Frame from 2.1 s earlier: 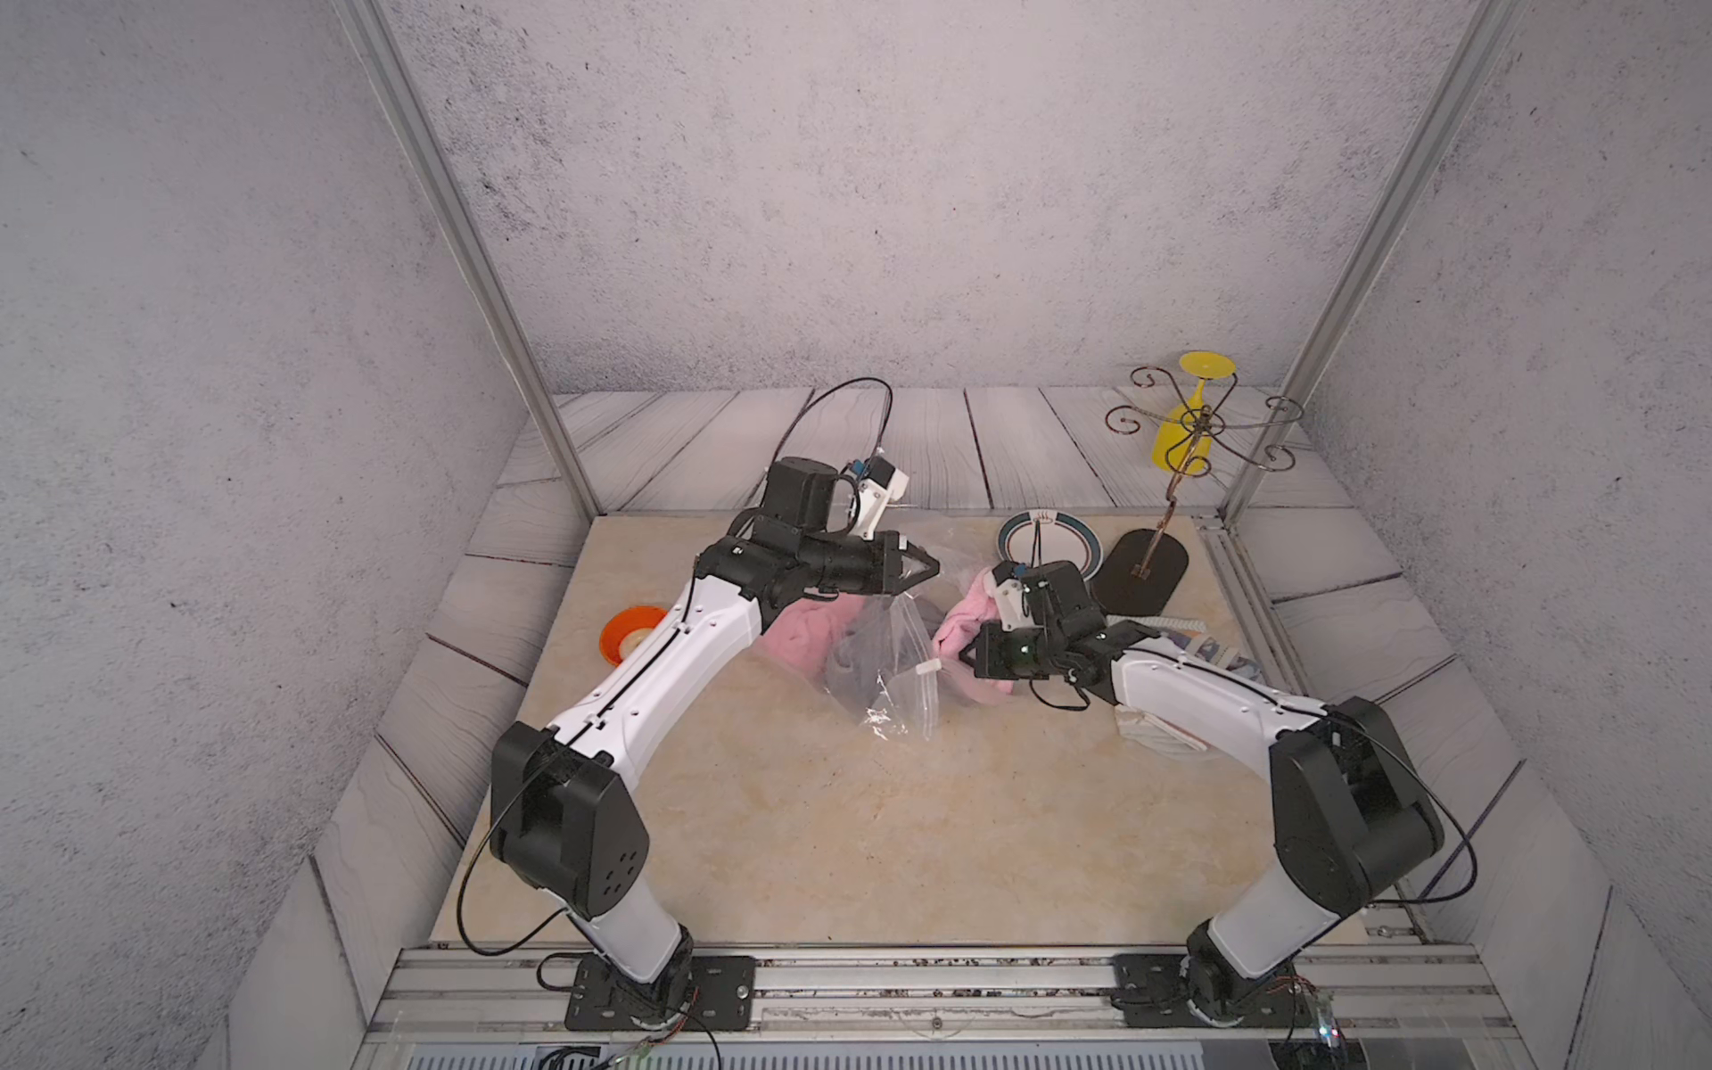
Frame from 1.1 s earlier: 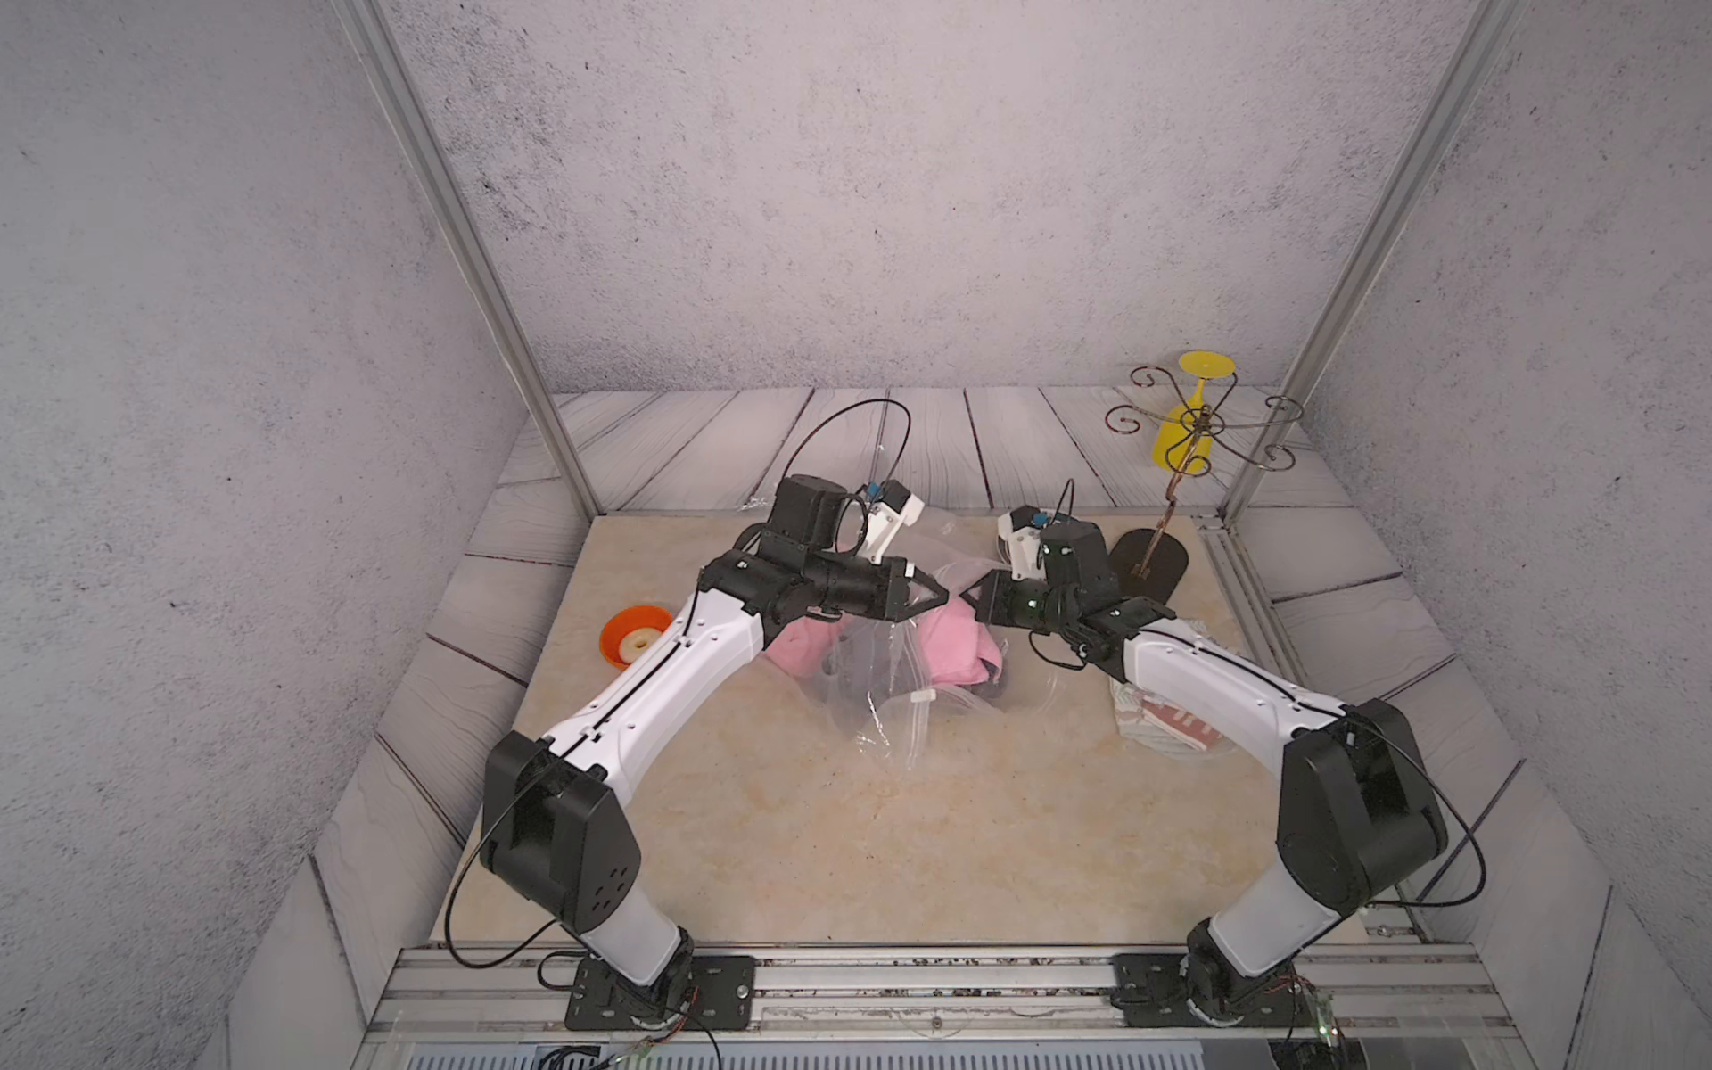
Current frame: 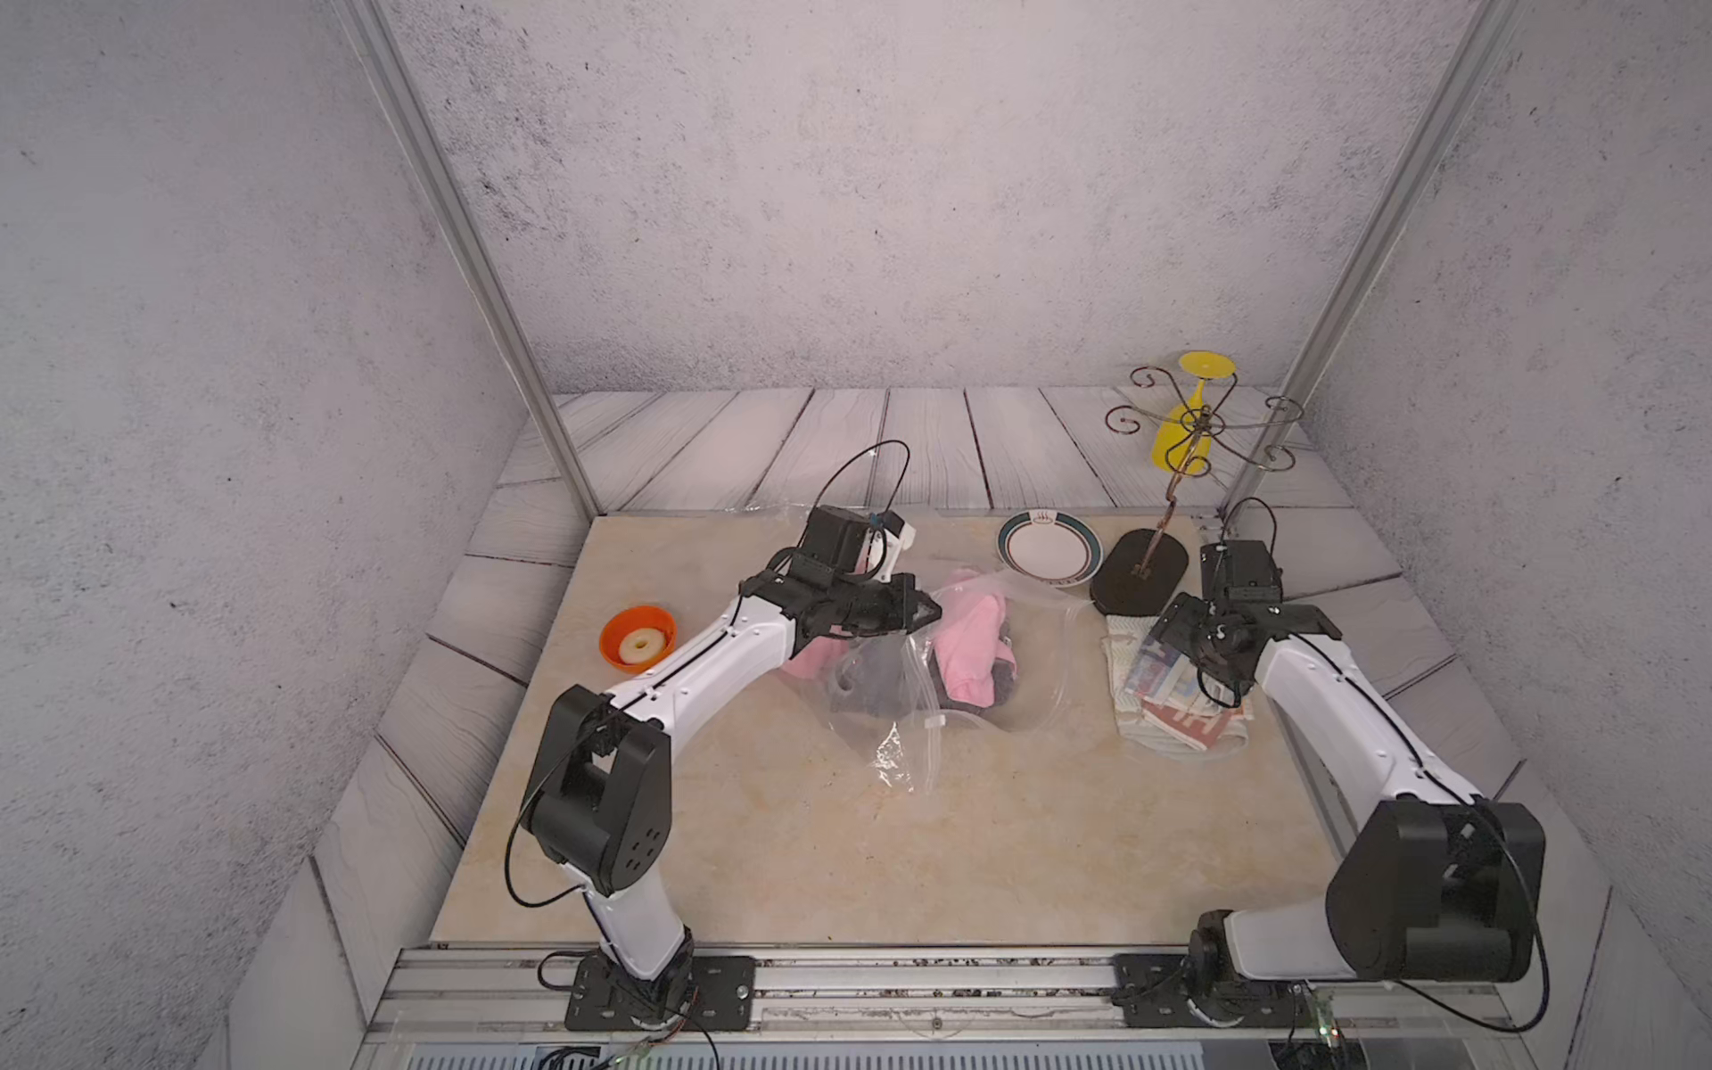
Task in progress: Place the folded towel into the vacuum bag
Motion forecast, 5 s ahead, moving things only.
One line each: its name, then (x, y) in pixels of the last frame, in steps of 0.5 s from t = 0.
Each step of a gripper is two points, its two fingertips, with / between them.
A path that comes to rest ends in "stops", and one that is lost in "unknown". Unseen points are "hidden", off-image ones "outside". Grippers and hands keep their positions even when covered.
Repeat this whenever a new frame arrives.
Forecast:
red and blue patterned towel: (1177, 685) (1177, 685) (1177, 684) (1177, 679) (1175, 665) (1101, 614) (1008, 626) (971, 652) (958, 650) stops
robot's left gripper: (939, 613)/(941, 612) (939, 613)/(941, 613) (941, 614)/(942, 614) (942, 615)/(943, 615) (942, 616)/(943, 616) (941, 623)/(942, 622) (947, 607)/(948, 606) (941, 580)/(943, 580) (977, 607)/(979, 607) (972, 604)/(973, 604) (961, 616)/(962, 616)
robot's right gripper: (1169, 628)/(1222, 662) (1186, 696)/(1235, 736) (1184, 682)/(1228, 715) (1199, 691)/(1202, 694) (1191, 655)/(1194, 657) (1134, 571)/(1136, 572) (986, 636)/(987, 636) (992, 658)/(995, 659) (968, 627)/(969, 628) (939, 612)/(971, 623) (1086, 594)/(1137, 612)

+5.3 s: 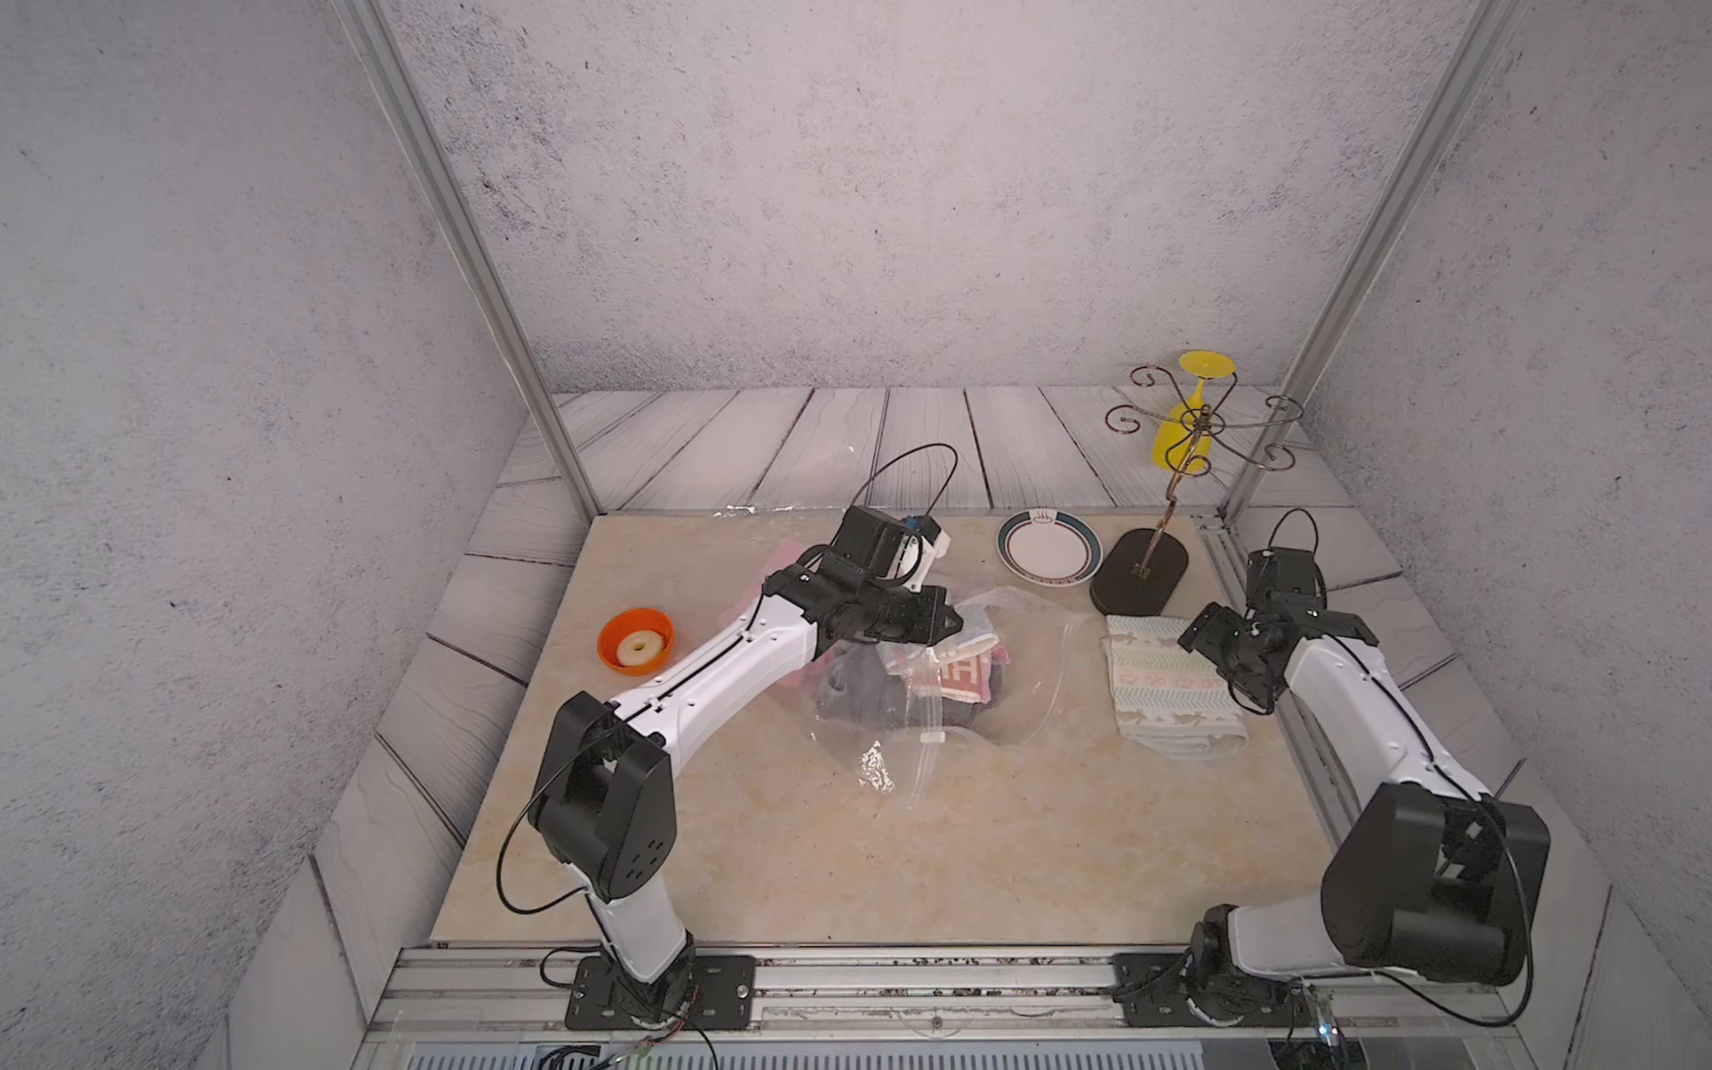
white pastel-striped towel: (1172, 685) (1172, 685) (1166, 682) (1153, 685) (1111, 583) (1034, 605) (985, 650) (968, 664) (966, 668) (964, 643) (965, 624)
robot's left gripper: (959, 625)/(960, 625) (959, 624)/(961, 624) (955, 619)/(957, 619) (954, 619)/(956, 619) (948, 627)/(949, 627) (947, 627)/(949, 627) (946, 609)/(947, 609) (960, 580)/(962, 580) (976, 581)/(978, 582) (985, 609)/(986, 610) (987, 634)/(989, 635)
robot's right gripper: (1190, 641)/(1240, 679) (1186, 702)/(1229, 746) (1180, 703)/(1204, 729) (1170, 712)/(1172, 716) (1134, 572)/(1136, 575) (1058, 573)/(1059, 574) (987, 669)/(988, 671) (971, 689)/(974, 690) (974, 684)/(978, 683) (968, 613)/(971, 614) (975, 599)/(978, 600)

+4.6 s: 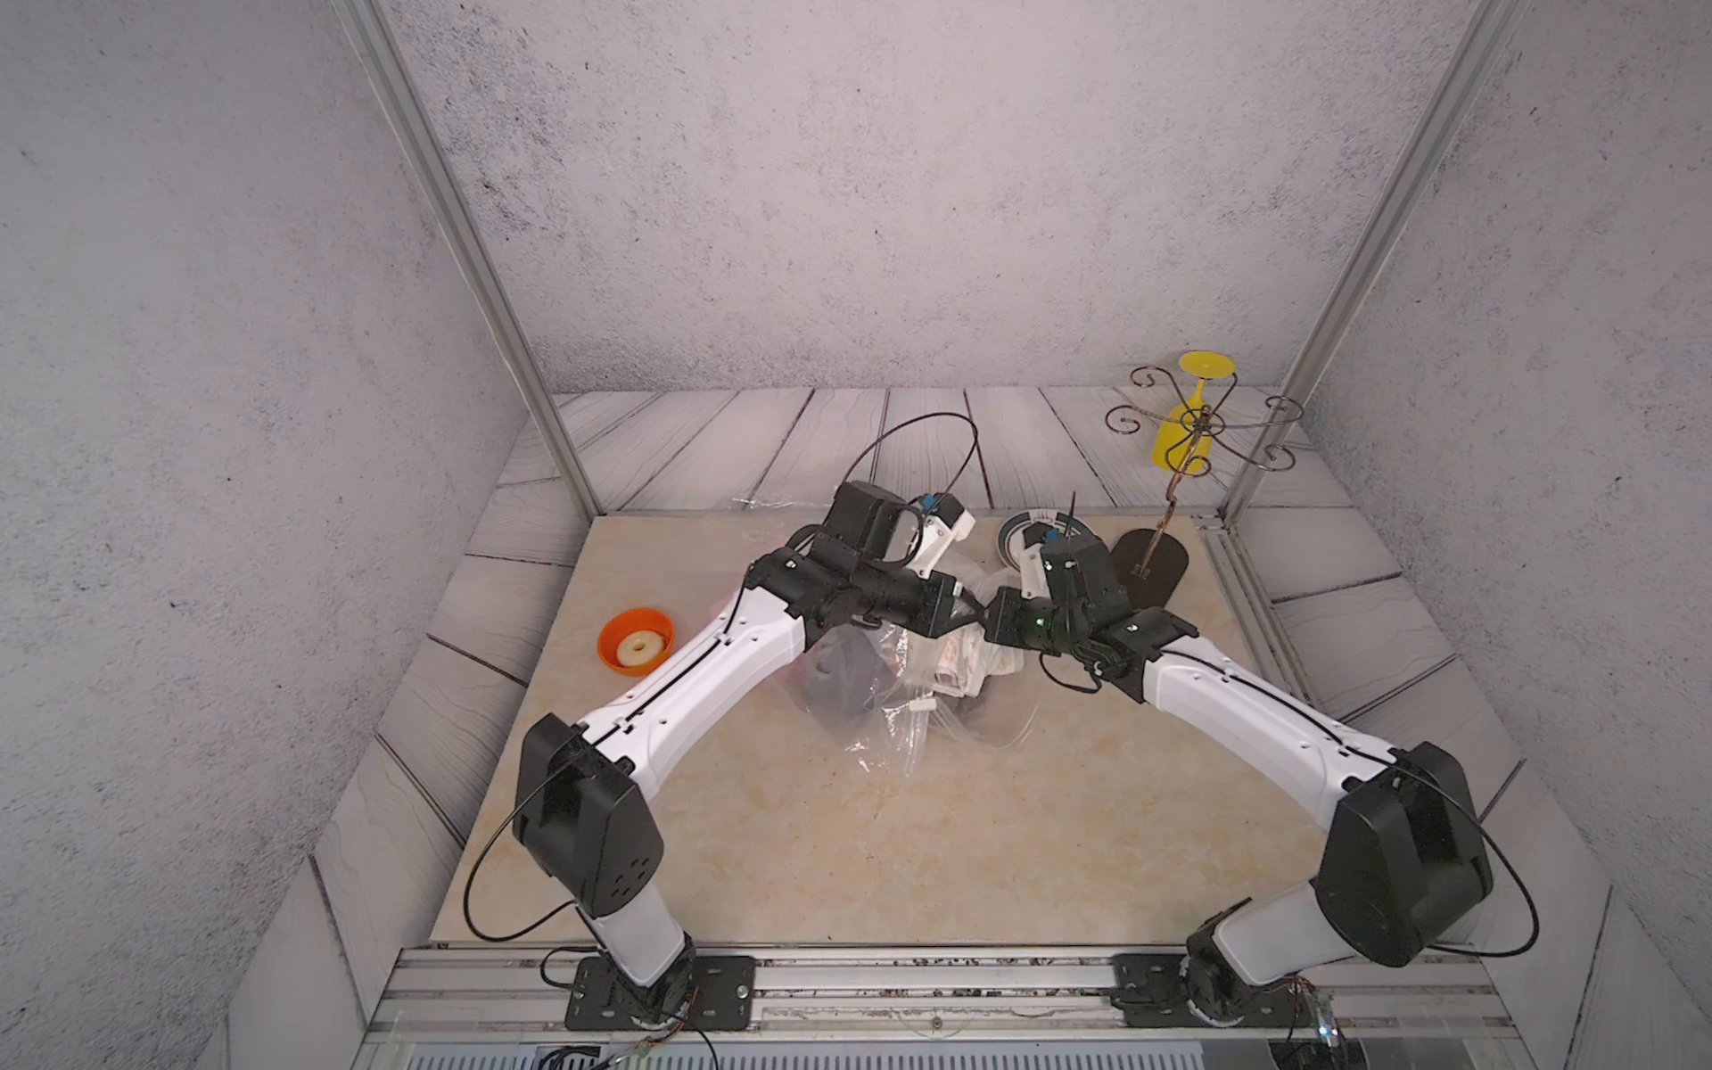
clear plastic vacuum bag: (883, 629) (888, 631) (883, 641) (887, 651) (888, 646) (890, 617) (896, 616) (906, 634) (924, 654) (932, 658) (937, 628)
white pastel-striped towel: (963, 637) (966, 621) (968, 656) (964, 668) (965, 669) (927, 634) (920, 617) (937, 615) (937, 609) (936, 609) (946, 583)
large pink towel: (813, 618) (816, 613) (802, 601) (793, 592) (792, 593) (799, 605) (804, 601) (807, 585) (812, 583) (815, 581) (823, 567)
gray towel: (888, 669) (902, 671) (899, 671) (894, 669) (893, 669) (884, 661) (888, 658) (902, 658) (921, 656) (929, 655) (937, 632)
robot's left gripper: (983, 614)/(985, 614) (991, 640)/(993, 640) (1007, 673)/(1008, 673) (947, 683)/(948, 683) (948, 678)/(950, 678) (925, 643)/(926, 644) (870, 495)/(872, 496) (990, 668)/(991, 669) (933, 686)/(980, 719) (816, 733)/(876, 743) (840, 706)/(890, 707)
robot's right gripper: (978, 610)/(981, 611) (955, 594)/(959, 595) (982, 631)/(1020, 637) (1051, 632)/(1091, 644) (1029, 683)/(1054, 693) (1013, 646)/(1014, 646) (1002, 514)/(1002, 514) (1041, 606)/(1041, 606) (1111, 676)/(1137, 703) (1117, 643)/(1146, 673) (1064, 638)/(1089, 662)

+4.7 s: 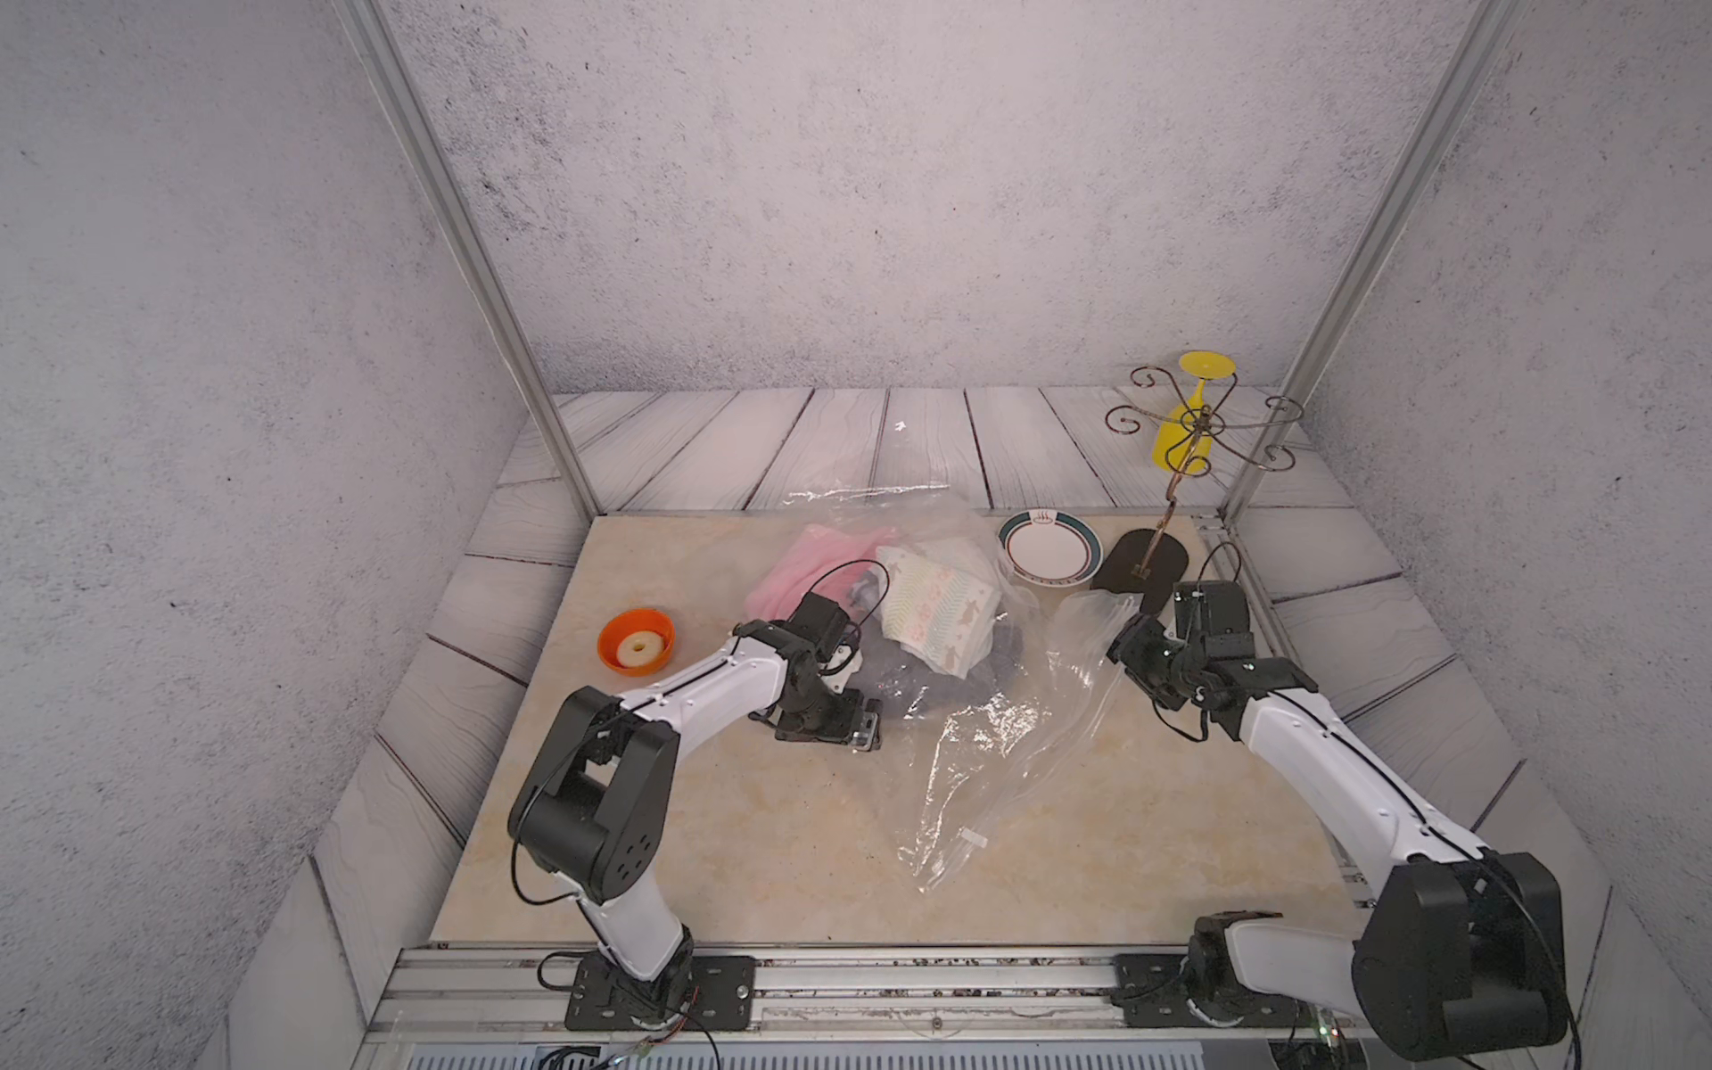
clear plastic vacuum bag: (934, 658) (938, 613) (945, 585) (953, 592) (954, 592) (949, 579) (946, 555) (951, 552) (955, 557) stops
white pastel-striped towel: (936, 610) (951, 570) (960, 544) (958, 545) (957, 545) (955, 543) (951, 540) (952, 545) (959, 557) (964, 565) (968, 569)
large pink towel: (816, 580) (827, 560) (835, 545) (835, 543) (835, 543) (835, 543) (836, 544) (841, 550) (848, 560) stops
gray towel: (931, 655) (940, 620) (946, 597) (945, 599) (944, 598) (938, 593) (929, 587) (928, 590) (935, 596) stops
robot's left gripper: (820, 739)/(879, 745) (853, 677)/(902, 675) (870, 646)/(917, 641) (863, 695)/(912, 691) (881, 710)/(927, 709) (907, 721)/(949, 719) (934, 718)/(969, 714) (909, 664)/(941, 668) (946, 692)/(978, 704) (965, 658)/(988, 663) (963, 659)/(964, 659)
robot's right gripper: (1103, 639)/(1132, 667) (1043, 615)/(1067, 638) (1062, 648)/(1092, 671) (1044, 713)/(1074, 731) (1021, 708)/(1029, 714) (1013, 663)/(1014, 664) (1010, 589)/(1010, 589) (1010, 590)/(1010, 590) (1017, 582)/(1017, 582) (1000, 603)/(1000, 603) (1012, 632)/(1032, 644)

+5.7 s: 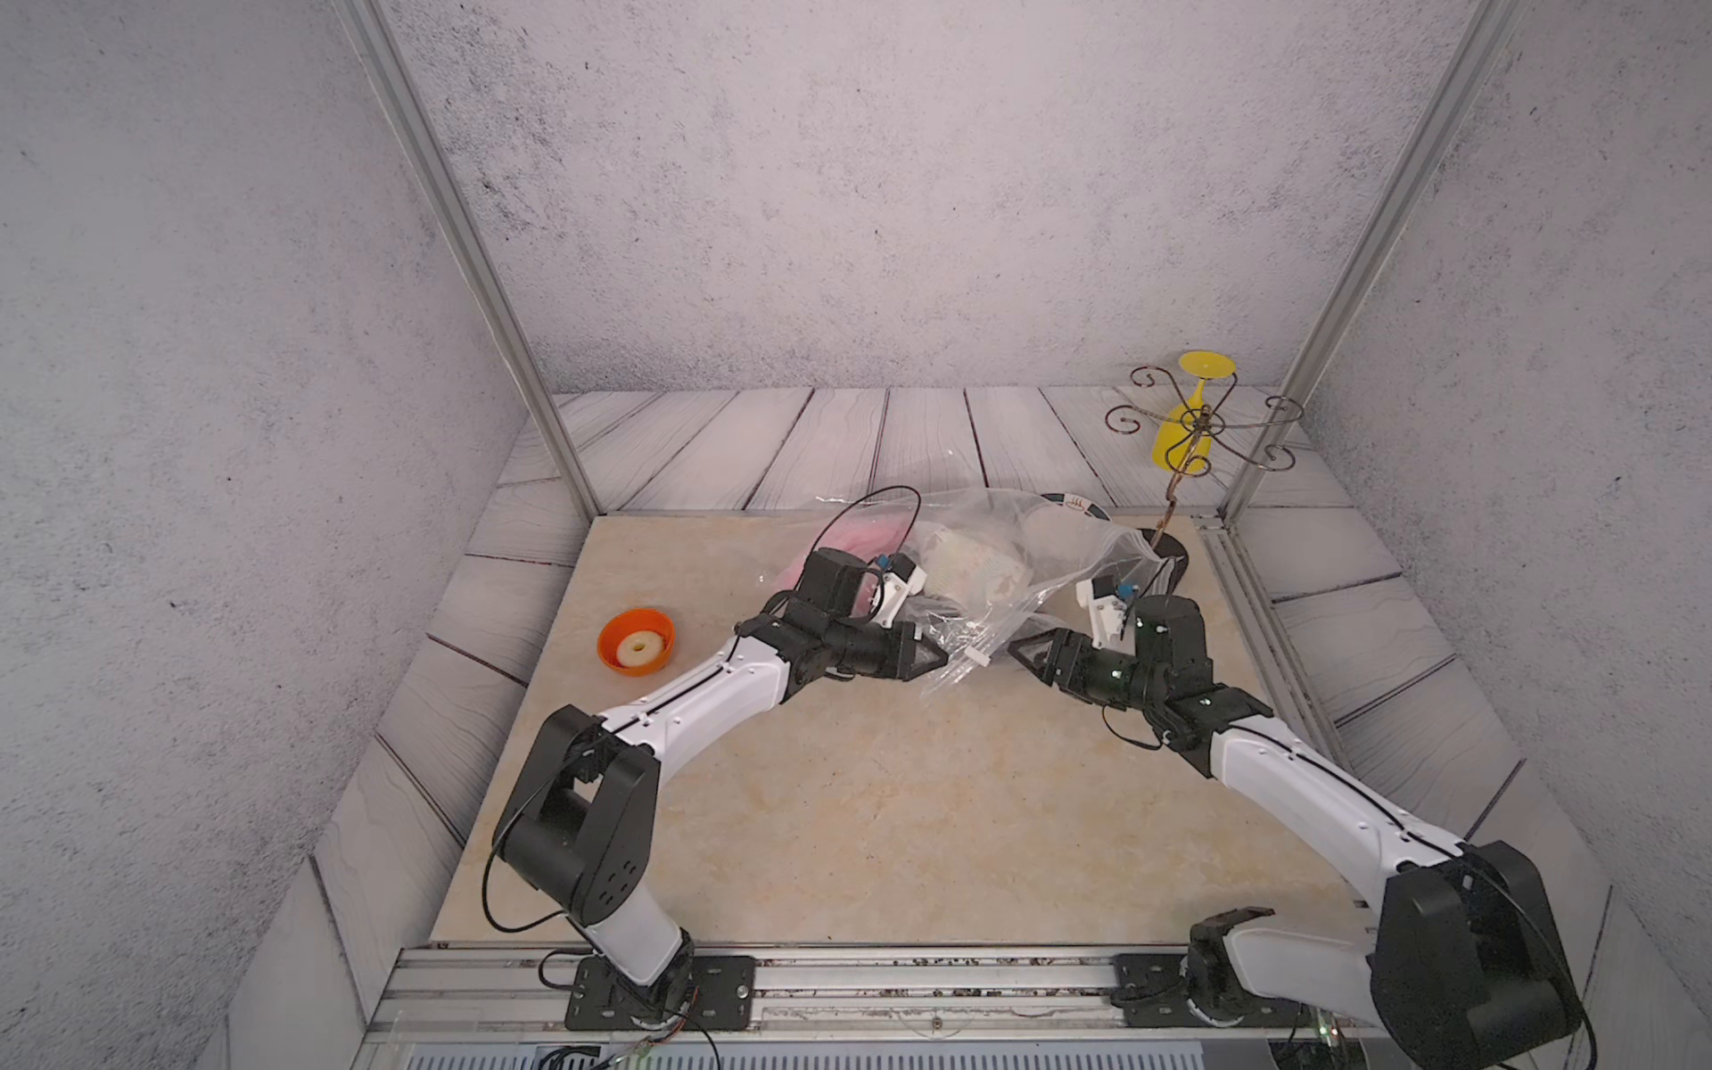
clear plastic vacuum bag: (955, 570) (960, 577) (944, 600) (900, 605) (878, 599) (872, 604) (875, 613) (878, 619) (893, 599) (907, 583) (907, 583)
white pastel-striped towel: (971, 572) (951, 577) (944, 602) (895, 590) (883, 575) (886, 572) (885, 572) (882, 569) (877, 556) stops
large pink towel: (845, 562) (846, 568) (835, 583) (782, 594) (761, 589) stops
gray towel: (944, 610) (943, 619) (934, 640) (899, 630) (885, 615) (884, 614) (883, 615) (883, 611) (886, 597) stops
robot's left gripper: (944, 657)/(946, 657) (894, 628)/(895, 628) (915, 687)/(916, 688) (891, 746)/(893, 747) (917, 688)/(918, 688) (903, 731)/(905, 731) (900, 753)/(901, 753) (904, 771)/(906, 771) (950, 725)/(951, 725) (958, 677)/(959, 677) (955, 683)/(956, 683)
robot's right gripper: (1011, 647)/(1034, 659) (1088, 671)/(1118, 695) (1050, 659)/(1065, 687) (976, 568)/(991, 588) (1074, 598)/(1101, 622) (1001, 563)/(1020, 565) (975, 615)/(1004, 627) (1013, 681)/(1046, 698) (997, 689)/(1027, 700) (983, 688)/(1001, 693) (977, 675)/(983, 678)

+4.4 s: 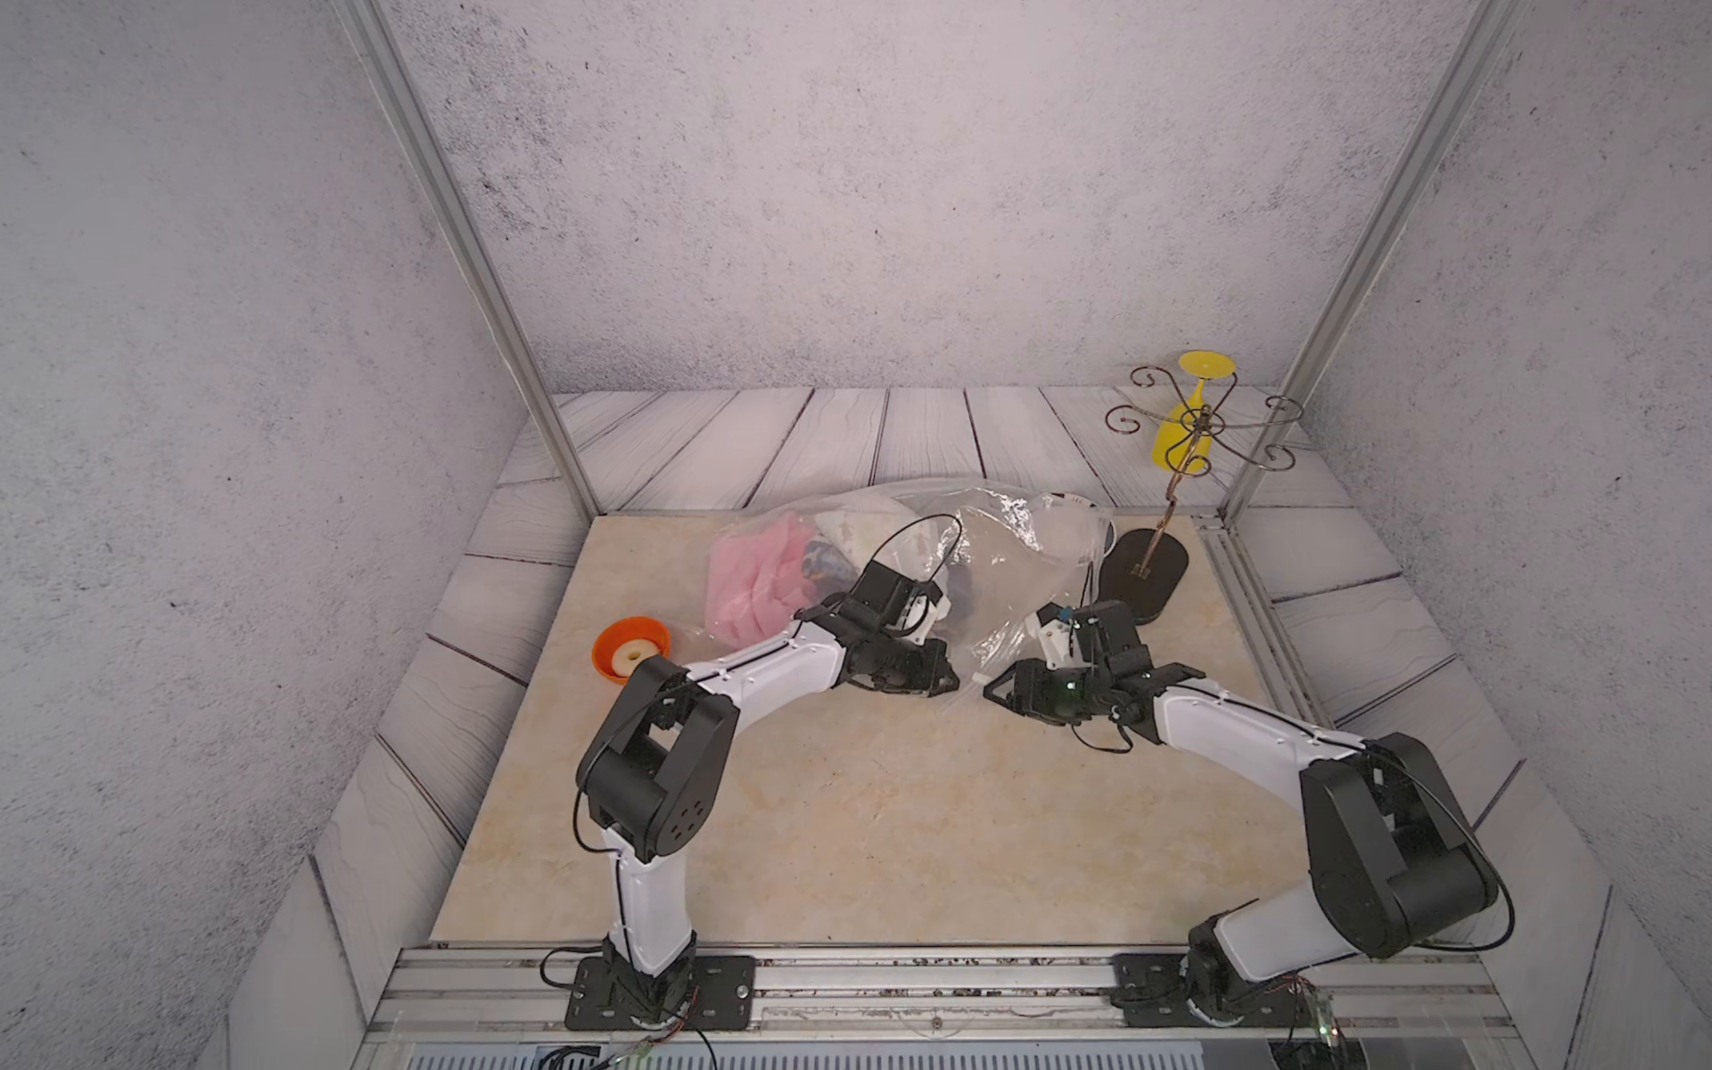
robot's left gripper: (956, 685)/(958, 685) (955, 684)/(956, 684) (954, 684)/(956, 684) (955, 679)/(956, 679) (953, 684)/(954, 684) (945, 705)/(946, 705) (944, 702)/(945, 702) (945, 701)/(946, 702) (943, 696)/(944, 697) (939, 693)/(940, 694) (917, 694)/(918, 694)
robot's right gripper: (985, 692)/(1006, 699) (978, 676)/(987, 679) (974, 676)/(979, 678) (974, 664)/(976, 666) (983, 652)/(985, 654) (991, 637)/(1001, 647) (984, 659)/(992, 664) (985, 672)/(988, 673) (988, 666)/(990, 667) (991, 657)/(993, 660) (1022, 648)/(1024, 651)

